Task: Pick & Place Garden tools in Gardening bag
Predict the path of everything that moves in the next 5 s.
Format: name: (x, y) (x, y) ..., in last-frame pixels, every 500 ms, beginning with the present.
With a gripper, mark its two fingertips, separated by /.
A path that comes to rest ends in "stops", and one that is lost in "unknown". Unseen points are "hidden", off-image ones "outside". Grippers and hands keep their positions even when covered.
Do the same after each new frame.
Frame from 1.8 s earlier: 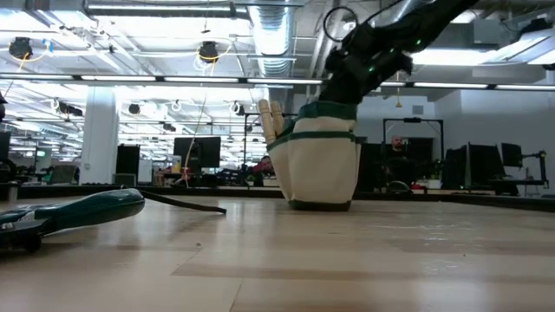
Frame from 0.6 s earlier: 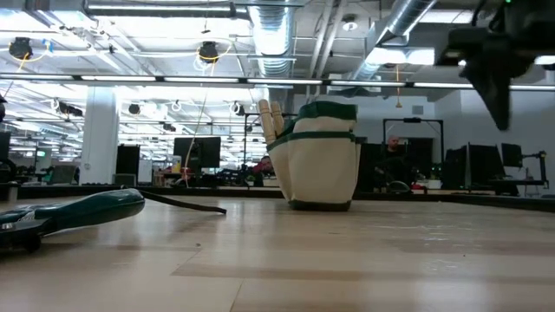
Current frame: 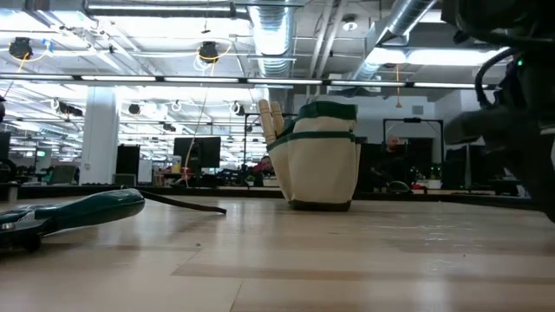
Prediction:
wooden-handled garden tool: hidden (552, 211) (476, 141) (400, 90) (352, 83) (356, 91) (349, 102) (344, 123) (356, 137) stops
robot's left gripper: outside outside outside outside outside outside outside outside outside (208, 26)/(217, 13) (185, 75)/(204, 63)
robot's right gripper: outside outside (445, 130)/(453, 131) (371, 52)/(374, 55) (344, 52)/(346, 55) (346, 59)/(348, 62) (343, 69)/(345, 72) (334, 93)/(336, 95) (333, 83)/(340, 91) (363, 56)/(373, 66) (371, 60)/(380, 71)

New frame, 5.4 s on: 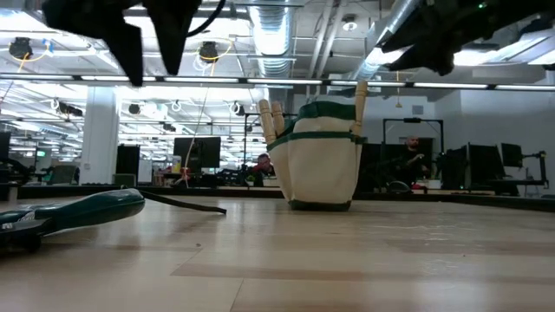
green pruning shears: (45, 219) (45, 219) (36, 219) (28, 219) (200, 77) (249, 5) (242, 3) (254, 14) (280, 51) (286, 68) (297, 87)
robot's left gripper: (146, 86)/(175, 75) (54, 160)/(103, 151) (38, 230)/(89, 219) (65, 227)/(71, 225) (228, 61)/(230, 59) outside outside outside (257, 24)/(259, 23) (264, 48)/(265, 47) (268, 53)/(270, 52)
robot's right gripper: (382, 50)/(388, 66) (389, 44)/(392, 63) (394, 46)/(395, 65) (395, 46)/(396, 65) (398, 3)/(396, 28) (377, 25)/(376, 27) (337, 87)/(337, 87) (333, 110)/(333, 110) (333, 118)/(333, 118) (337, 87)/(337, 87) (368, 17)/(368, 17)

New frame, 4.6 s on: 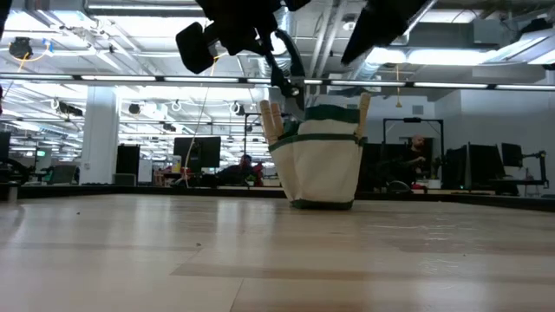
green pruning shears: (287, 71) (299, 91) (297, 82) (300, 96) (302, 104) (310, 112) (319, 119) stops
robot's left gripper: (264, 50)/(265, 49) (272, 61)/(274, 60) (273, 53)/(275, 53) (278, 69)/(280, 68) (282, 75)/(287, 72) (292, 80)/(297, 78) (301, 82)/(314, 78) (303, 78)/(327, 71) (278, 24)/(305, 17) outside outside
robot's right gripper: (340, 66)/(340, 66) (375, 15)/(375, 15) (387, 19)/(387, 19) (388, 20)/(388, 20) (387, 19)/(387, 19) (373, 13)/(373, 13) (373, 1)/(371, 11) (374, 0)/(371, 14) outside/(371, 3) outside outside

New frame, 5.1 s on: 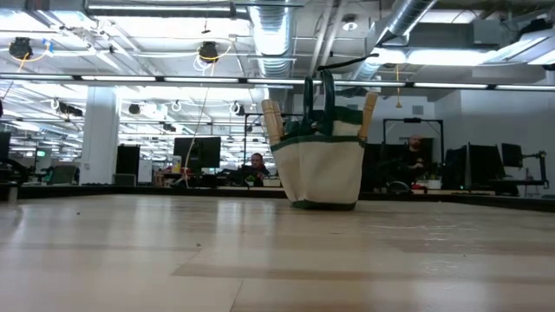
robot's left gripper: outside outside (157, 29)/(157, 29) (143, 54)/(143, 54) (145, 73)/(145, 73) (145, 72)/(145, 72) (145, 76)/(145, 76) stops
robot's right gripper: outside outside (416, 24)/(416, 24) (424, 43)/(424, 43) (410, 21)/(410, 21) (444, 2)/(444, 2) (433, 66)/(433, 66) (428, 88)/(428, 89) stops

